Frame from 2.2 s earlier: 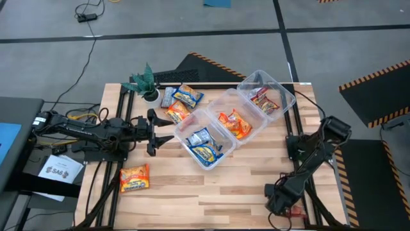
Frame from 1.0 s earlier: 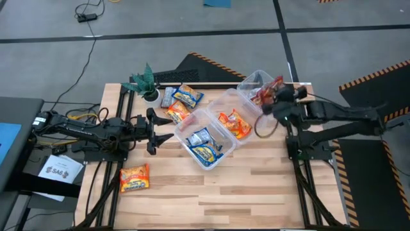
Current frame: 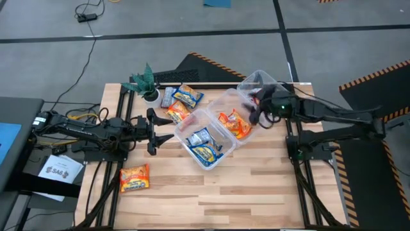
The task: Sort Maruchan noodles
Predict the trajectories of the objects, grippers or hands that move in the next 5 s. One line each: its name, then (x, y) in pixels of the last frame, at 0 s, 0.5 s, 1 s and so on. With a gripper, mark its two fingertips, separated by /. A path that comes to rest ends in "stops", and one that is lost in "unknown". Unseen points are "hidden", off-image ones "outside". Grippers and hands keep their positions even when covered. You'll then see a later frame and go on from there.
orange noodle packet: (135, 178) (135, 178) (135, 178) (135, 178) (135, 178) (134, 178) (135, 179) (143, 173) (172, 145) (204, 116) (224, 104)
robot's left gripper: (173, 121)/(174, 134) (173, 122)/(174, 134) (174, 132)/(174, 144) (148, 169)/(152, 180) (131, 175)/(139, 183) (132, 172)/(140, 180) (132, 176)/(136, 179) (145, 179)/(145, 179) (166, 142)/(166, 142) (204, 115)/(204, 115) (224, 105)/(224, 105)
robot's right gripper: (243, 104)/(250, 95) (231, 129)/(231, 117) (230, 139)/(228, 126) (229, 137)/(228, 124) (229, 135)/(228, 122) (229, 135)/(228, 122) (229, 135)/(228, 122) (229, 135)/(228, 122) (231, 134)/(230, 121) (233, 141)/(231, 127) (234, 144)/(231, 130)

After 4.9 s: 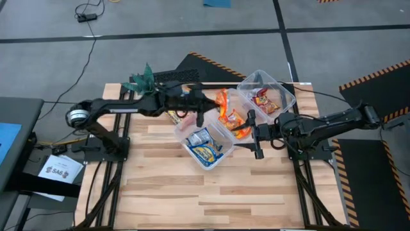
orange noodle packet: (222, 103) (233, 107) (233, 112) (233, 116) stops
robot's left gripper: (220, 104)/(220, 104) (232, 107)/(232, 109) (222, 105)/(224, 115) (181, 97)/(187, 106) (169, 106)/(172, 117) (166, 113)/(163, 124) (172, 115)/(171, 125) (171, 109)/(170, 119) (174, 108)/(173, 119) (173, 110)/(171, 118) (168, 117)/(168, 117)

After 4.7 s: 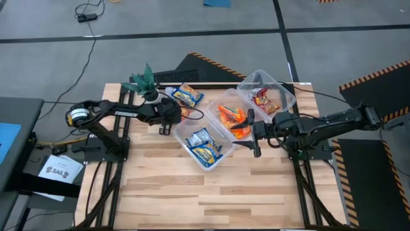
orange noodle packet: (178, 112) (172, 116) (174, 110) (198, 99) (207, 102) (217, 106) (224, 108) stops
robot's left gripper: (172, 115)/(172, 116) (164, 113)/(164, 113) (165, 100)/(165, 100) (196, 92)/(196, 92) (228, 92)/(228, 92) (206, 87)/(207, 91) (182, 105)/(185, 114) (175, 113)/(177, 120) (172, 113)/(172, 121) (173, 112)/(175, 120) (172, 107)/(175, 114)
robot's right gripper: (232, 142)/(231, 128) (232, 142)/(231, 128) (232, 142)/(231, 128) (232, 141)/(231, 128) (233, 142)/(231, 128) (233, 144)/(231, 130) (233, 143)/(231, 130) (232, 139)/(231, 126) (217, 106)/(223, 97) (214, 98)/(221, 88) (238, 104)/(244, 94)

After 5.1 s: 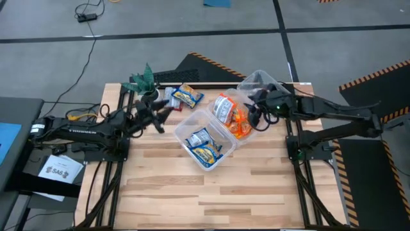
robot's left gripper: (169, 100)/(173, 107) (180, 86)/(180, 86) (196, 83)/(197, 83) (189, 85)/(194, 91) (179, 88)/(187, 93) (177, 93)/(185, 98) (179, 95)/(182, 97) (181, 94)/(181, 94) (184, 83)/(184, 83) (184, 82)/(190, 85) (187, 77)/(193, 84)
robot's right gripper: (244, 104)/(248, 97) (248, 106)/(248, 106) (245, 107)/(246, 106) (242, 109)/(243, 108) (241, 110)/(242, 109) (241, 110)/(241, 109) (240, 111)/(240, 110) (238, 115)/(239, 114) (237, 119)/(238, 118) (236, 120)/(237, 120) (232, 123)/(233, 122)

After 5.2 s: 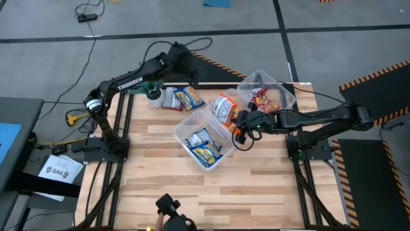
blue noodle packet: (189, 98) (189, 98) (189, 99) (189, 100) (188, 101) (187, 94) (200, 92) (200, 111) (197, 134) stops
robot's left gripper: (191, 64)/(197, 72) (183, 76)/(190, 82) (182, 86)/(189, 92) (183, 94)/(188, 99) (184, 97)/(184, 97) (186, 85)/(186, 85) (197, 79)/(197, 79) (204, 117)/(204, 117) (201, 112)/(202, 115) (194, 74)/(200, 81) (187, 97)/(192, 103)
robot's right gripper: (231, 121)/(232, 121) (231, 123)/(231, 122) (231, 123)/(231, 122) (231, 124)/(231, 123) (231, 124)/(231, 123) (232, 123)/(233, 122) (247, 118)/(247, 117) (249, 119)/(250, 118) (249, 119)/(250, 118) (247, 119)/(247, 118) (241, 123)/(241, 122)

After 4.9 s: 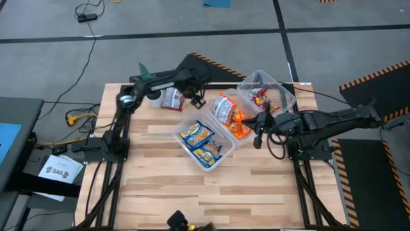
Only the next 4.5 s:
dark red and white noodle packet: (174, 99) (172, 99) (170, 99) (170, 98) (182, 95) (194, 92) (212, 81) (229, 77) (244, 83) (259, 90)
robot's left gripper: (188, 94)/(194, 100) (177, 97)/(183, 103) (171, 98)/(176, 104) (175, 103)/(175, 103) (184, 99)/(184, 99) (196, 87)/(196, 87) (201, 78)/(201, 78) (227, 72)/(227, 72) (253, 76)/(253, 76) (261, 78)/(261, 79)
robot's right gripper: (241, 122)/(242, 121) (240, 123)/(241, 122) (240, 123)/(241, 122) (240, 123)/(241, 122) (240, 123)/(241, 122) (240, 124)/(241, 123) (241, 123)/(242, 122) (253, 117)/(253, 116) (258, 119)/(258, 118) (258, 120)/(258, 119)

